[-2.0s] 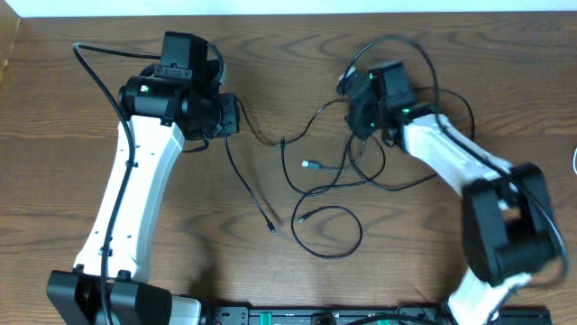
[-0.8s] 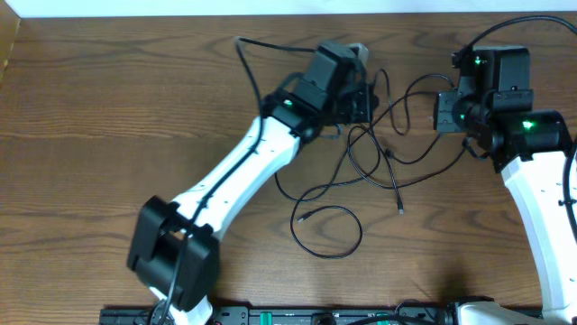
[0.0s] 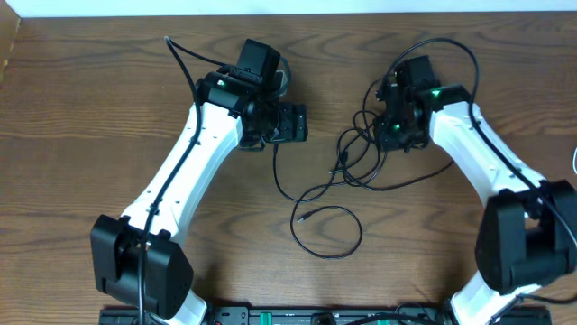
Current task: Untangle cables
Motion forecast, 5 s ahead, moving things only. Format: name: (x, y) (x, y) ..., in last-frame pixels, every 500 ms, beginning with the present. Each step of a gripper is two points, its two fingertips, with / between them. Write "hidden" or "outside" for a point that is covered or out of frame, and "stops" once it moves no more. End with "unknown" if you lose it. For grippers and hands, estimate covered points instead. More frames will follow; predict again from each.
short black USB cable: (362, 144) (359, 143) (357, 141) (356, 139) (355, 137) (353, 136) (352, 135) (397, 113) (543, 147) (549, 161) (549, 161)
long black cable: (364, 175) (361, 176) (358, 176) (354, 177) stops
robot's left gripper: (268, 135)/(306, 132) (267, 137)/(305, 135) (267, 139)/(304, 137) (267, 139)/(304, 137) (267, 139)/(304, 137) (267, 139)/(304, 137) (267, 139)/(304, 137) (267, 139)/(304, 137) (266, 139)/(304, 137) (266, 139)/(304, 137) (219, 158)/(263, 155)
robot's right gripper: (382, 140)/(382, 140) (359, 133)/(370, 134) (357, 136)/(367, 137) (364, 142)/(364, 142) (370, 128)/(372, 128) (366, 126)/(376, 127) (366, 126)/(369, 127) (415, 100)/(415, 100) outside (571, 129)/outside (416, 126)/(448, 126)

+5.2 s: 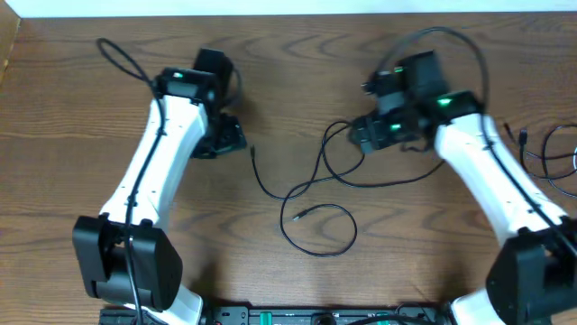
long black cable: (350, 177) (350, 177) (409, 142) (448, 131) (473, 136) (478, 137) (478, 137) (477, 137) (478, 137) (478, 137) (473, 135)
robot's left gripper: (188, 160)/(232, 149) (169, 165)/(213, 147) (170, 165)/(213, 147) (170, 165)/(213, 147) (170, 164)/(213, 147) (170, 164)/(213, 147) (171, 165)/(214, 147) (196, 154)/(240, 141) (211, 152)/(255, 143) stops
robot's right gripper: (354, 136)/(386, 126) (306, 149)/(328, 149) (408, 90)/(408, 90) outside outside (452, 137)/(460, 138) (441, 132)/(461, 134) (454, 143)/(454, 143) outside (494, 160)/(510, 171) (466, 154)/(466, 154)

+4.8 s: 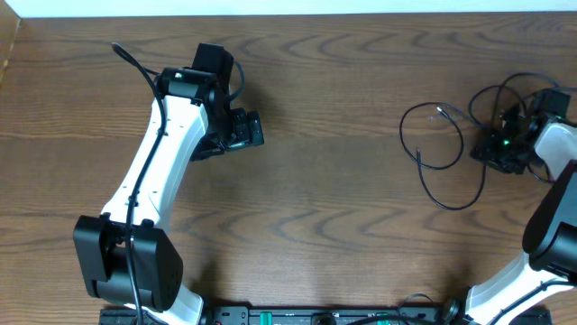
long black cable: (478, 137) (467, 131) (468, 132) (467, 132) (464, 134) (476, 139) (493, 145) (509, 151) (517, 149) (521, 149) (533, 151)
robot's right gripper: (473, 154)/(485, 160) (452, 148)/(458, 150) (452, 145)/(463, 150) (451, 136)/(465, 139) (449, 153)/(449, 153) (479, 162)/(479, 162) outside (491, 128)/(519, 141) (437, 171)/(460, 165) (469, 186)/(475, 185) (476, 176)/(476, 176)

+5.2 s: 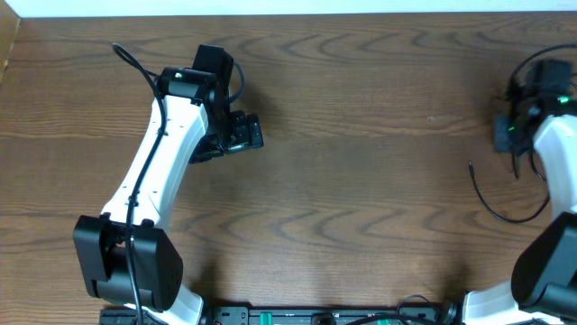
long black cable: (537, 152) (548, 152) (551, 150) (546, 150) (541, 149) stops
robot's left gripper: (211, 155)/(255, 146) (211, 155)/(255, 145) (211, 155)/(255, 146) (212, 152)/(256, 143) (199, 168)/(245, 165) (179, 181)/(226, 173) (160, 192)/(212, 183) stops
robot's right gripper: (519, 140)/(519, 140) outside outside (523, 115)/(550, 120) (429, 156)/(471, 160) (436, 160)/(485, 158) (437, 175)/(487, 172) (444, 161)/(502, 153) (425, 178)/(482, 164) (418, 187)/(469, 177) (418, 187)/(469, 177)

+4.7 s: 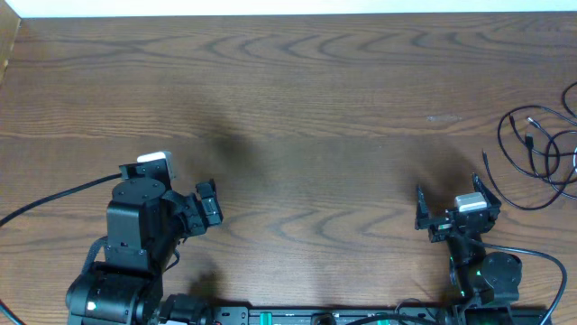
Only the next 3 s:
robot's left gripper: (160, 192)/(212, 183) (160, 192)/(212, 183) (153, 208)/(202, 197) (158, 190)/(203, 181) (169, 184)/(216, 183) stops

